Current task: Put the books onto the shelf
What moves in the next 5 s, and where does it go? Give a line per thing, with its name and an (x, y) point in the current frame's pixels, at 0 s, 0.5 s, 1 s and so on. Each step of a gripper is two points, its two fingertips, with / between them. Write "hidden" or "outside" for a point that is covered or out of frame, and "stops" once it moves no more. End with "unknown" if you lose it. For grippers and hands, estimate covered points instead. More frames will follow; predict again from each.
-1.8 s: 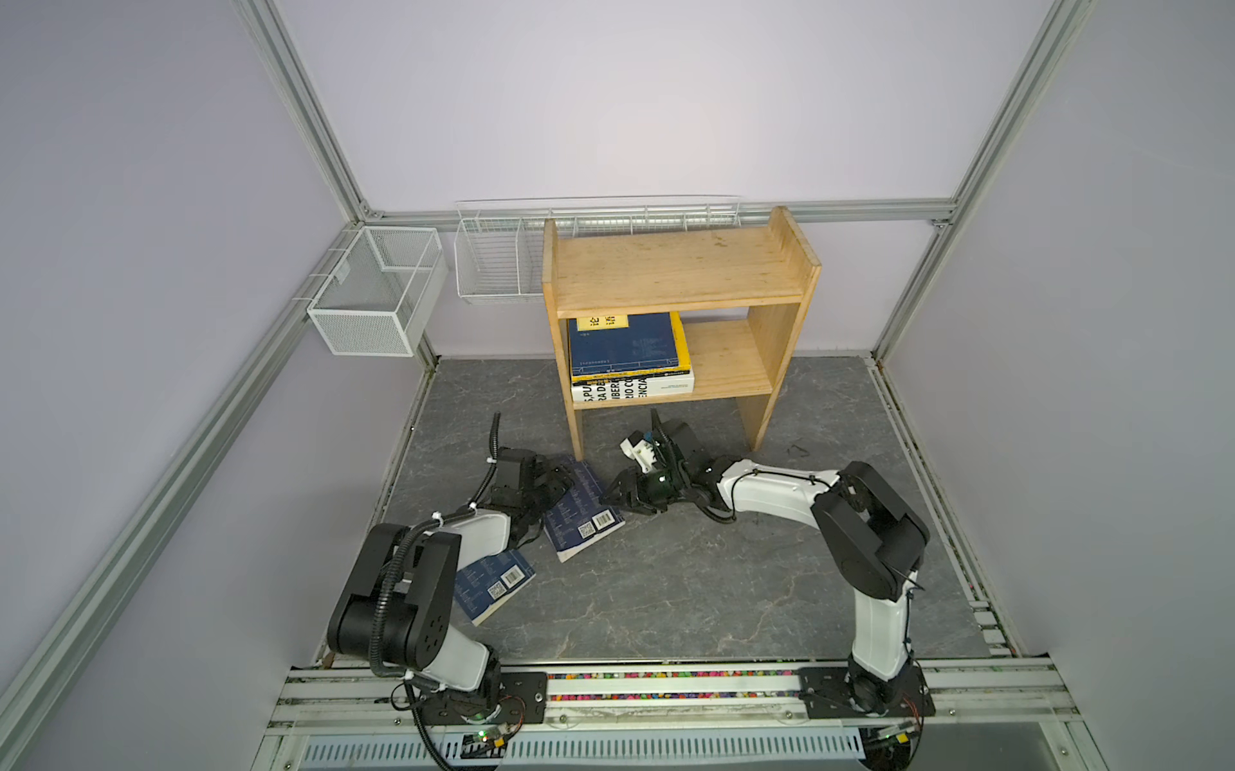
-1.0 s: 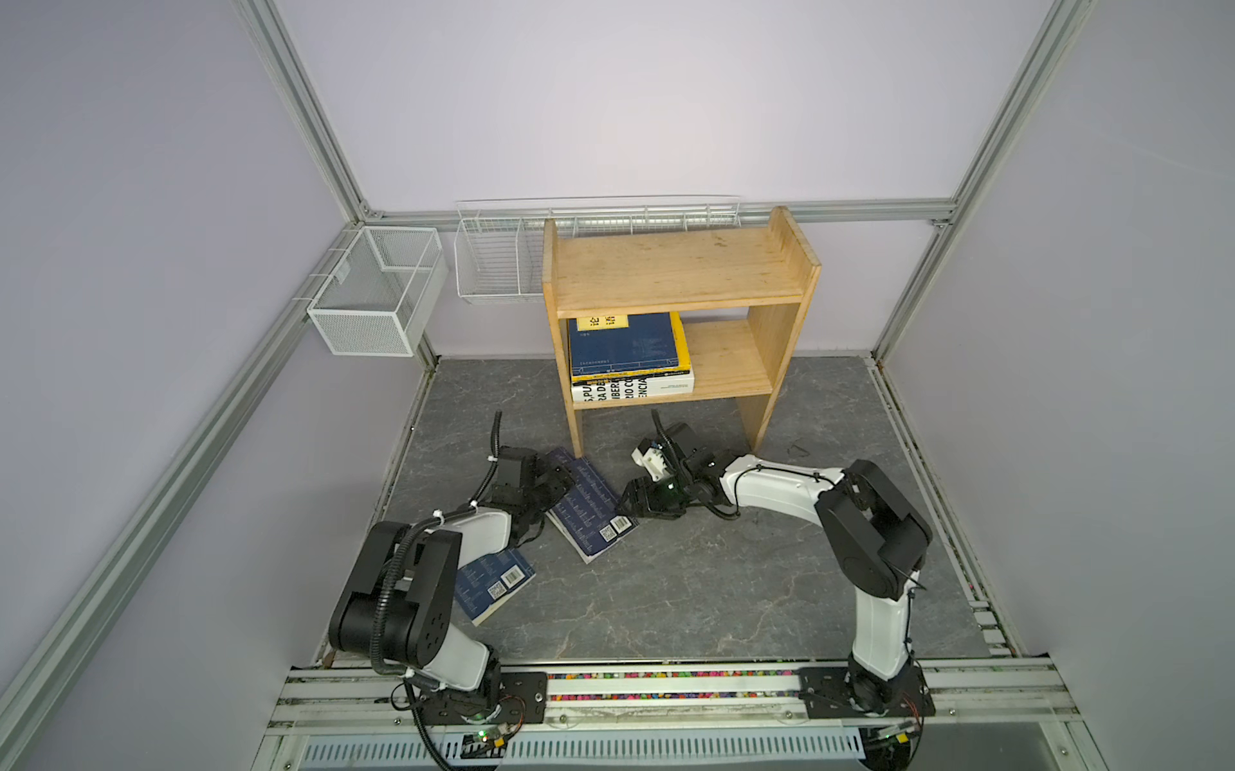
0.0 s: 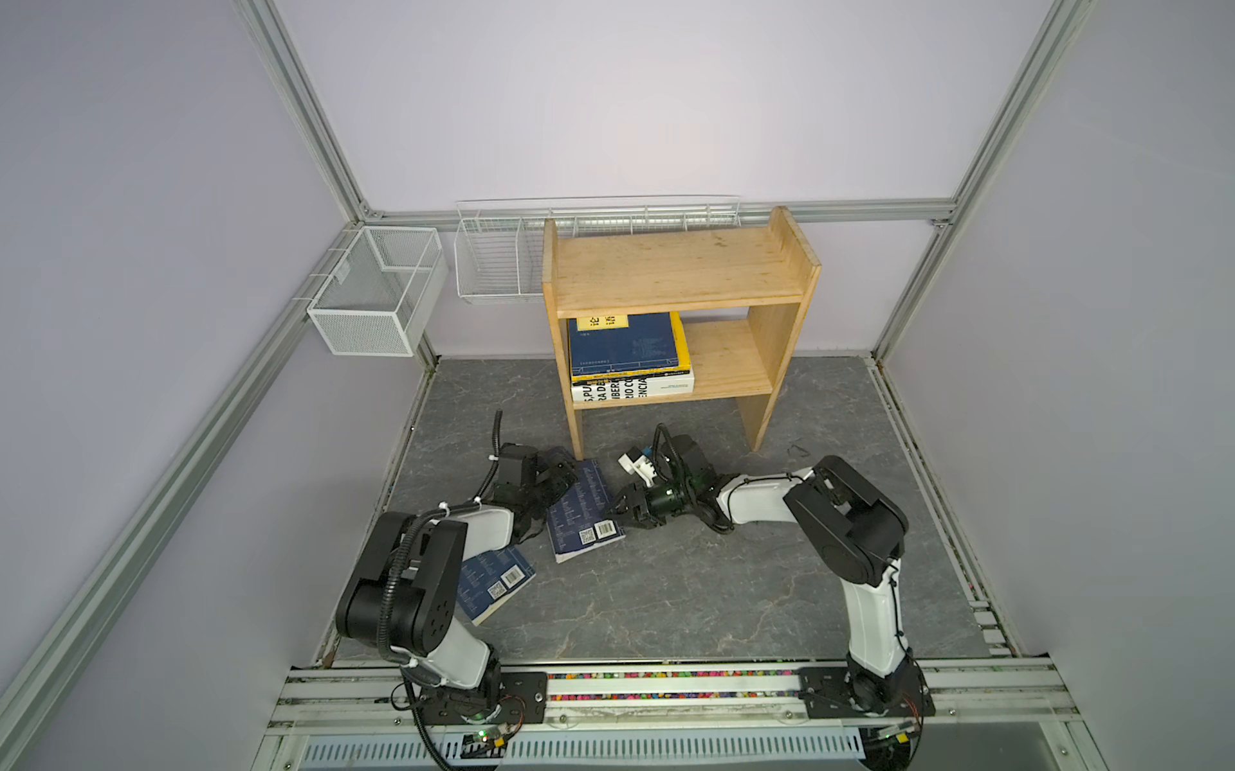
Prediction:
blue book with short yellow label: (581, 509) (579, 511) (579, 496) (579, 480) (581, 463) (589, 465) (582, 463) (560, 438) (547, 396) (554, 344) (561, 292)
robot's left gripper: (555, 493)/(578, 468) (555, 493)/(578, 467) (553, 497)/(578, 468) (517, 527)/(549, 490) (507, 475)/(537, 441) (549, 469)/(568, 436) (555, 473)/(562, 460) (544, 473)/(547, 469) (518, 390)/(522, 389) (520, 314)/(522, 315) (528, 305)/(530, 307)
robot's right gripper: (600, 516)/(609, 522) (606, 522)/(610, 524) (605, 521)/(608, 523) (597, 524)/(600, 524) (618, 485)/(621, 482) (613, 490)/(615, 486) (601, 497)/(603, 492) (591, 512)/(613, 468) (635, 409)/(666, 381) (624, 372)/(622, 359) (629, 353)/(616, 338)

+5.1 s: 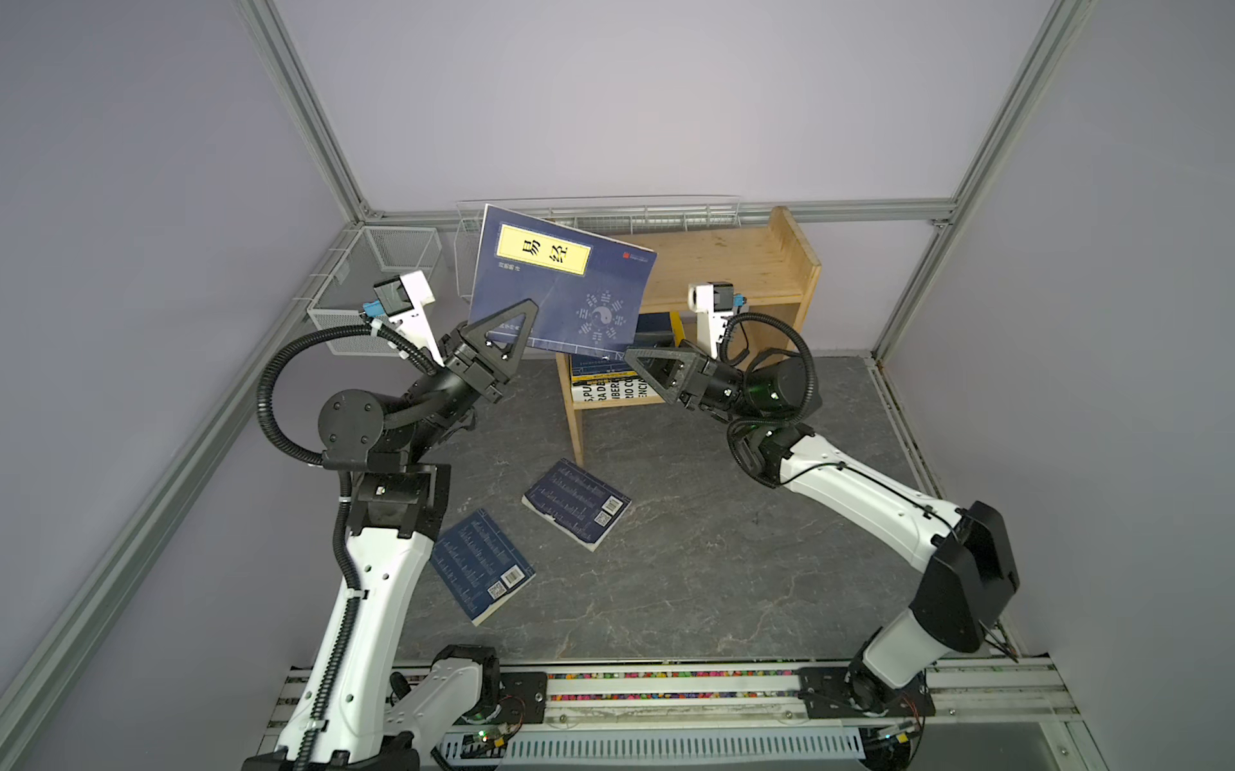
blue book with short yellow label: (562, 285) (563, 278) (562, 276) (621, 315) (660, 362) (649, 382) (641, 359) (631, 337) (623, 338) stops
robot's left gripper: (530, 304)/(532, 305) (535, 297)/(536, 298) (535, 295)/(539, 297) (513, 323)/(544, 326) (486, 362)/(528, 359) (484, 367)/(528, 361) (485, 368)/(530, 361) (485, 371)/(531, 364) (486, 375)/(532, 368) stops
robot's right gripper: (625, 353)/(614, 339) (612, 344)/(608, 340) (608, 337)/(607, 336) (654, 351)/(654, 351) (707, 403)/(708, 403) (684, 417)/(685, 418) (672, 381)/(673, 383) (666, 359)/(667, 361) (661, 357)/(662, 359) (663, 346)/(666, 352) (664, 335)/(665, 337)

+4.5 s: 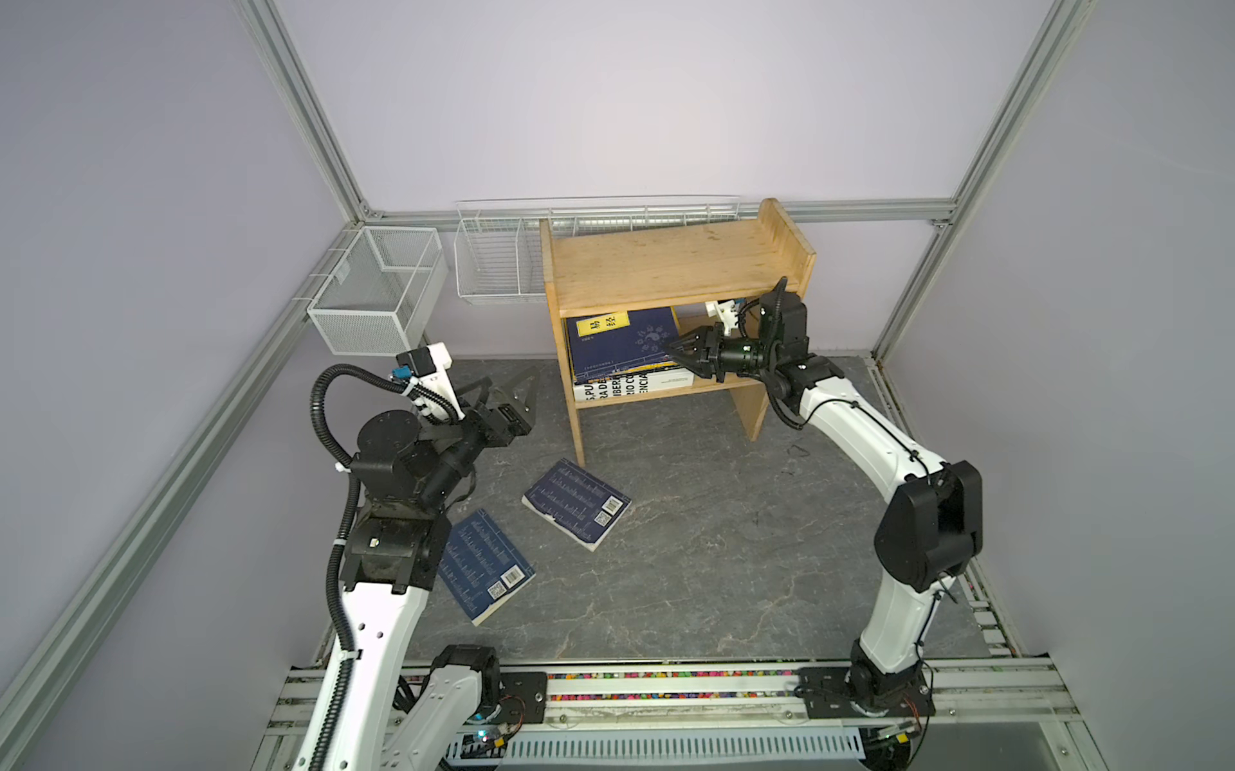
robot's left gripper: (488, 379)/(534, 370) (490, 381)/(535, 372) (491, 381)/(535, 372) (493, 383)/(537, 374) (494, 385)/(538, 375) (503, 385)/(545, 375) (543, 384)/(581, 373) (548, 370)/(587, 353) (549, 372)/(589, 353) (549, 373)/(589, 353) (561, 364)/(599, 349)

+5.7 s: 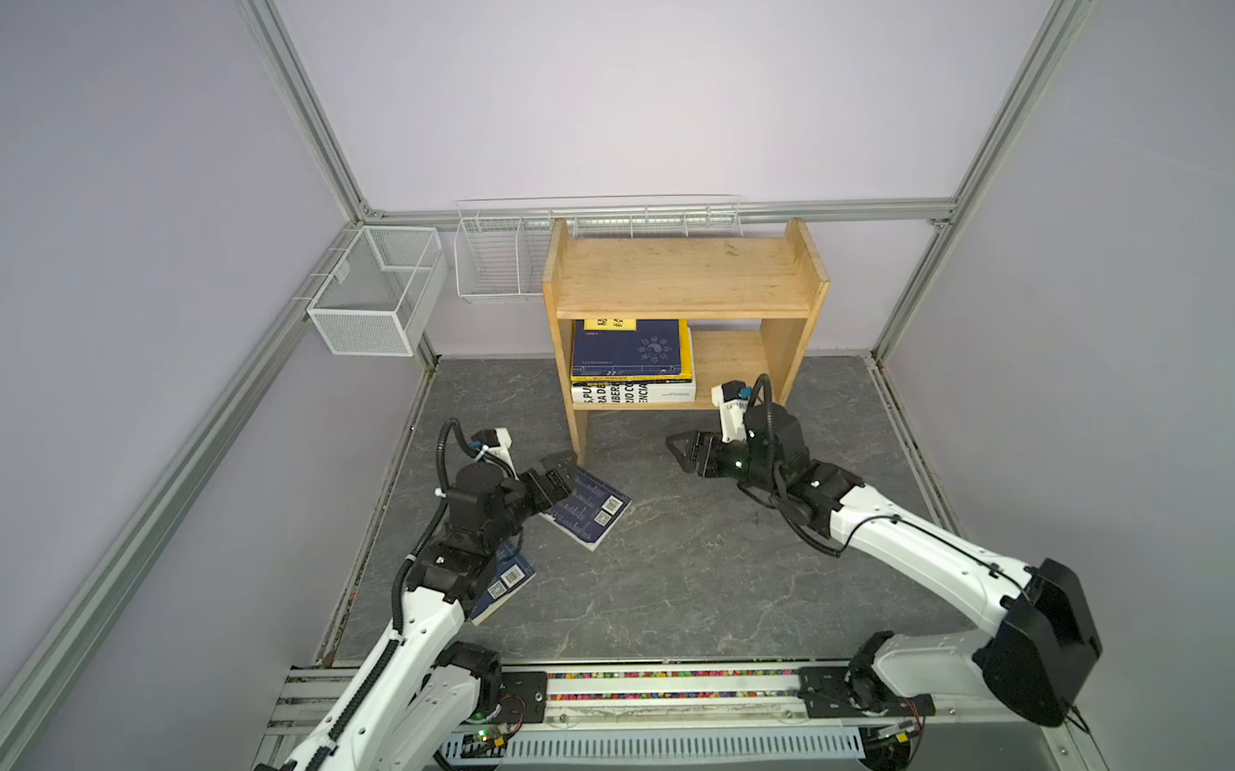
blue book with long yellow label: (577, 501) (577, 501) (575, 498) (572, 494) (575, 492) (581, 494) (578, 474) (590, 455) (598, 443) (576, 438) (545, 412)
robot's left gripper: (535, 472)/(573, 454) (535, 541)/(571, 509) (544, 530)/(575, 498) (560, 505)/(583, 474) (562, 504)/(583, 472) (556, 518)/(581, 485) (521, 500)/(549, 466) (546, 432)/(561, 403) (553, 442)/(567, 413) (556, 437)/(559, 430) (526, 415)/(529, 411)
robot's right gripper: (667, 439)/(695, 440) (630, 491)/(662, 484) (604, 495)/(634, 488) (587, 500)/(609, 499) (585, 490)/(590, 501) (598, 497)/(599, 499) (591, 484)/(594, 484) (618, 471)/(621, 467) (615, 466)/(616, 461) (587, 470)/(588, 464) (576, 475)/(595, 423)

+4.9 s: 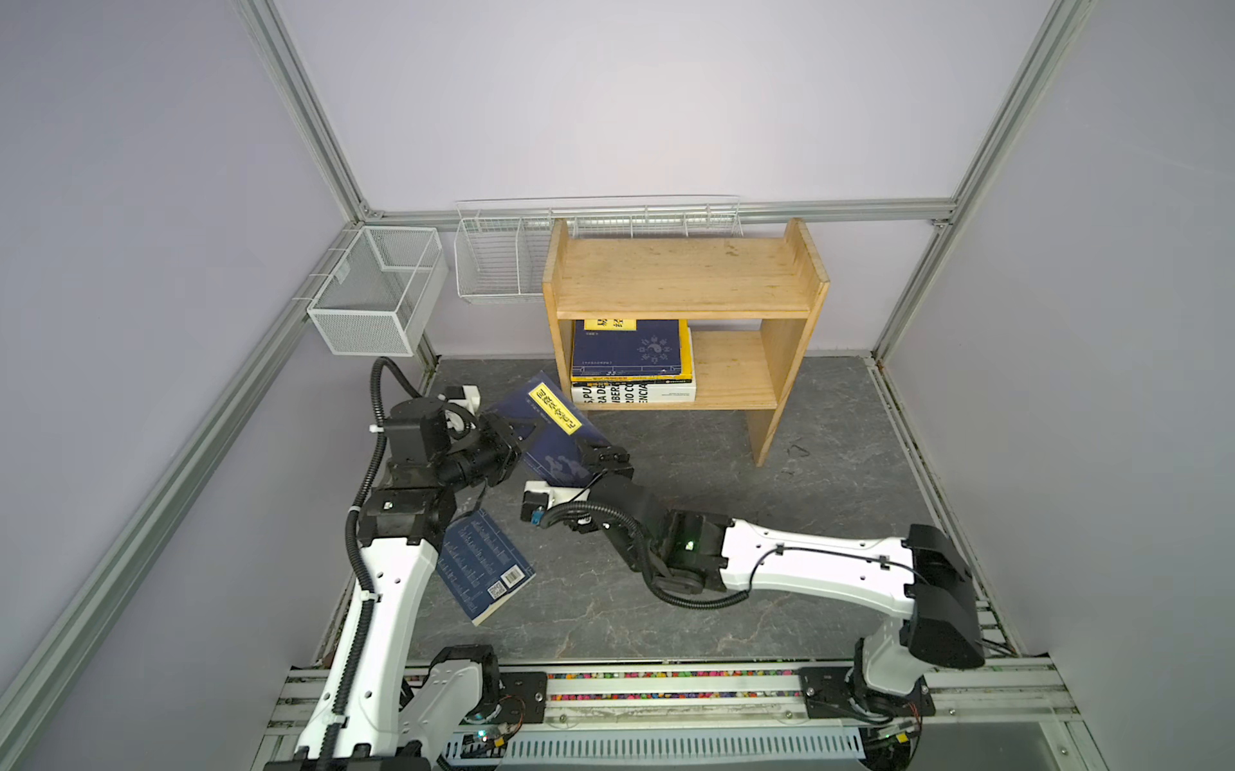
blue book with long yellow label: (550, 430) (526, 339) (520, 268) (545, 269) (558, 268) (561, 271) (563, 274) (613, 341) (627, 371) (631, 372) (635, 359)
robot's left gripper: (540, 427)/(542, 423) (477, 350)/(481, 349) (511, 266)/(512, 265) (532, 261)/(532, 261) (541, 263)/(542, 262) (542, 262)/(542, 262) (542, 269)/(550, 265) (473, 319)/(507, 310) (473, 346)/(511, 331) stops
robot's right gripper: (571, 480)/(581, 437) (658, 387)/(700, 349) (627, 352)/(622, 348) (635, 346)/(616, 335) (596, 341)/(588, 337) (586, 336)/(585, 336) (593, 341)/(592, 341) (646, 395)/(646, 395) (655, 426)/(656, 426) (660, 426)/(661, 426) (661, 394)/(662, 395)

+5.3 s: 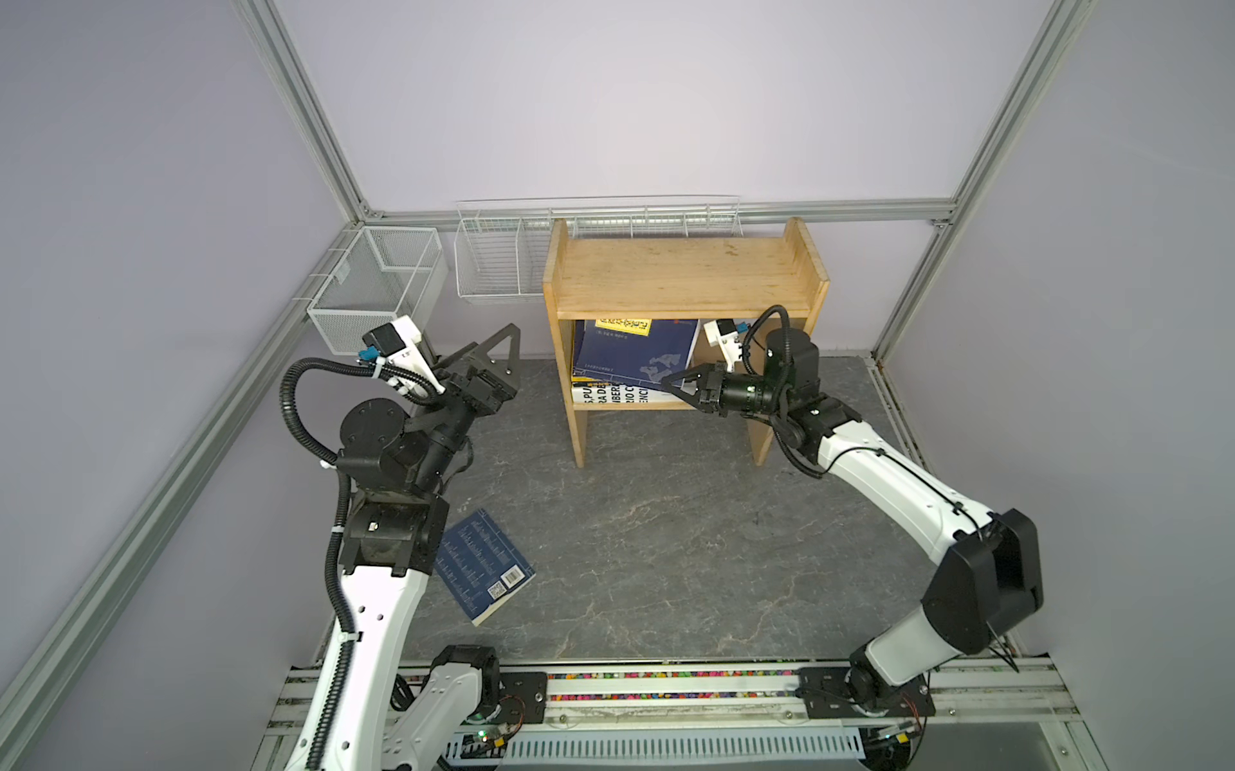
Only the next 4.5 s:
robot's left gripper: (476, 344)/(513, 329) (505, 368)/(541, 355) (513, 373)/(548, 361) (515, 374)/(550, 362) (521, 381)/(555, 369) (534, 385)/(566, 371) (547, 368)/(584, 352) (547, 375)/(587, 356) stops
robot's right gripper: (662, 382)/(663, 384) (657, 372)/(661, 376) (664, 359)/(671, 367) (673, 350)/(676, 352) (660, 343)/(662, 345) (656, 342)/(658, 344) (657, 343)/(659, 346) (655, 341)/(664, 350) (657, 341)/(669, 352) (664, 342)/(679, 356)

